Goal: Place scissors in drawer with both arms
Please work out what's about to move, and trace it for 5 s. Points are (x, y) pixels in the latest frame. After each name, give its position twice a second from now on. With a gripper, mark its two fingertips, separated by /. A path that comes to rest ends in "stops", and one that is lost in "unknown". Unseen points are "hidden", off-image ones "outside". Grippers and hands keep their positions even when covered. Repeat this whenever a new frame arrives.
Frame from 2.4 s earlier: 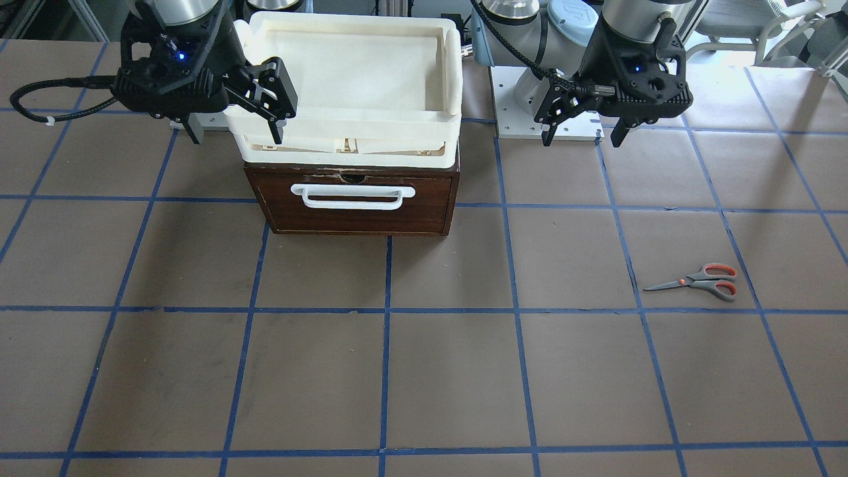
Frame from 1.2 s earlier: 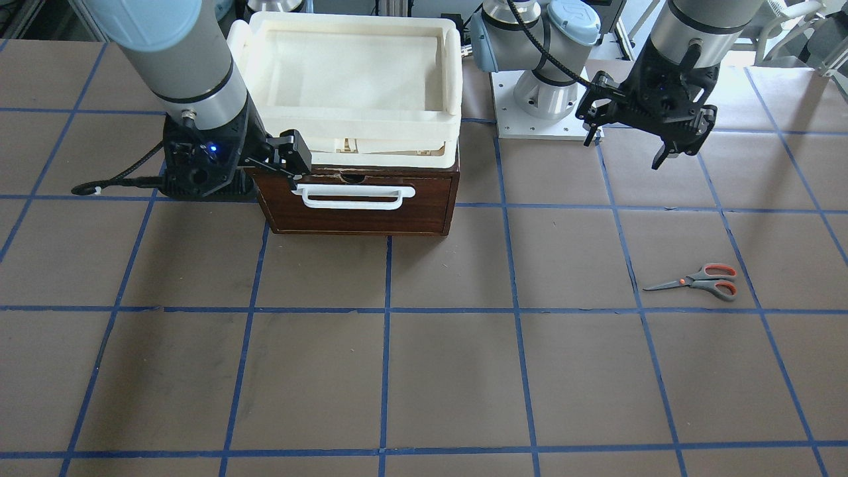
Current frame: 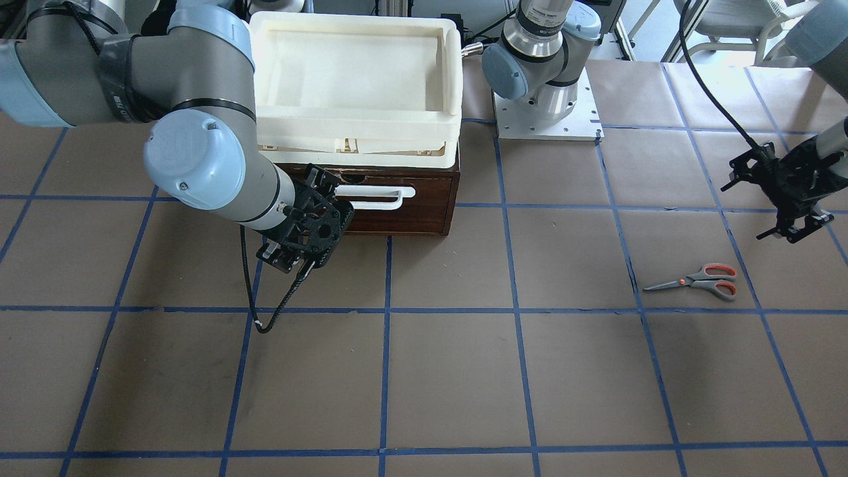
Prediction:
wooden drawer with white handle: (352, 193) (352, 193) (352, 193) (352, 193) (352, 193) (352, 194) (353, 196) (354, 198) (354, 202) (355, 208) (355, 214)
robot's left gripper: (757, 235)/(724, 192) (758, 288)/(734, 244) (735, 304)/(715, 262) (750, 317)/(729, 274) (742, 322)/(722, 280) (716, 309)/(705, 271) (709, 298)/(698, 260) (702, 294)/(692, 260) (698, 289)/(692, 268) (695, 289)/(690, 274) (695, 292)/(690, 278)
robot's right gripper: (334, 203)/(306, 252) (333, 198)/(326, 250) (345, 194)/(346, 243) (353, 196)/(355, 240) (358, 197)/(360, 239) (354, 210)/(356, 248) (355, 219)/(356, 244) (356, 226)/(357, 248) (357, 237)/(357, 261) (361, 255)/(361, 280) (362, 269)/(362, 293)

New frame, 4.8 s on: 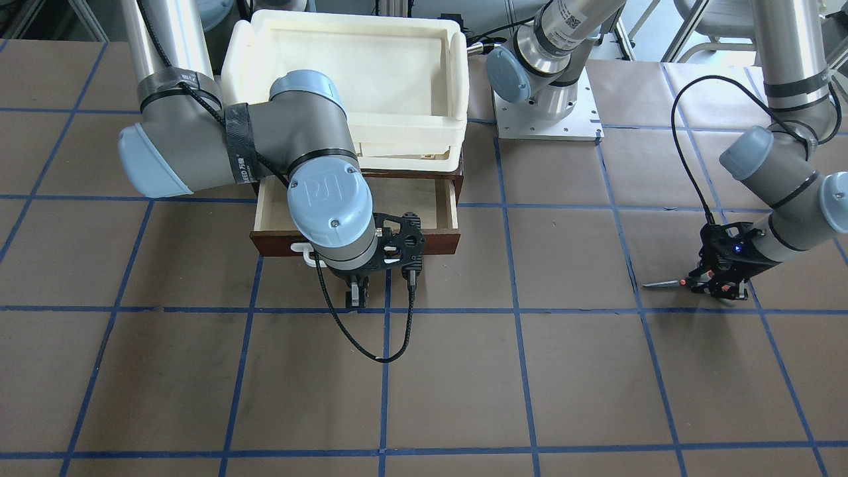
scissors with orange and grey handles: (698, 281) (709, 280) (720, 279) (722, 273) (691, 249) (660, 225) (625, 205) (572, 203) (522, 207) (475, 217) (437, 225)
wooden drawer with white handle: (355, 212) (356, 219) (356, 226) (356, 233) (356, 236) stops
robot's left gripper: (694, 291)/(690, 277) (707, 292)/(702, 278) (721, 292)/(716, 278) (726, 280)/(720, 265) (712, 244)/(706, 227) (655, 217)/(651, 199) (623, 211)/(619, 194) (572, 209)/(570, 192) (506, 212)/(501, 194) (455, 225)/(451, 207) (425, 234)/(420, 216)
robot's right gripper: (362, 265)/(362, 289) (360, 279)/(360, 304) (359, 293)/(358, 318) (359, 302)/(359, 328) (357, 314)/(356, 339) (357, 318)/(356, 344) (350, 310)/(346, 354) (308, 280)/(273, 336) (292, 196)/(224, 221) (292, 148)/(216, 157) (292, 148)/(218, 155)

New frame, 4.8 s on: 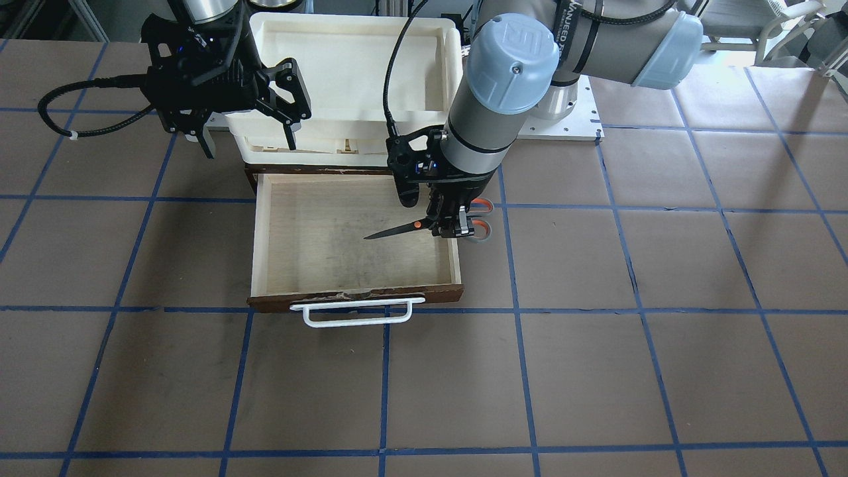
scissors with orange and grey handles: (443, 224) (425, 227) (408, 231) (393, 232) (387, 228) (382, 224) (383, 231) stops
robot's left gripper: (437, 231)/(432, 214) (410, 234)/(406, 217) (396, 239)/(391, 223) (386, 238)/(381, 222) (380, 235)/(376, 219) (377, 232)/(373, 216) (379, 236)/(371, 209) (387, 239)/(373, 193) (449, 243)/(424, 194) (599, 200)/(546, 155) (687, 175)/(617, 156)
robot's right gripper: (292, 147)/(218, 154) (285, 147)/(210, 152) (266, 145)/(189, 147) (266, 148)/(188, 151) (267, 150)/(189, 155) (264, 149)/(187, 154) stops

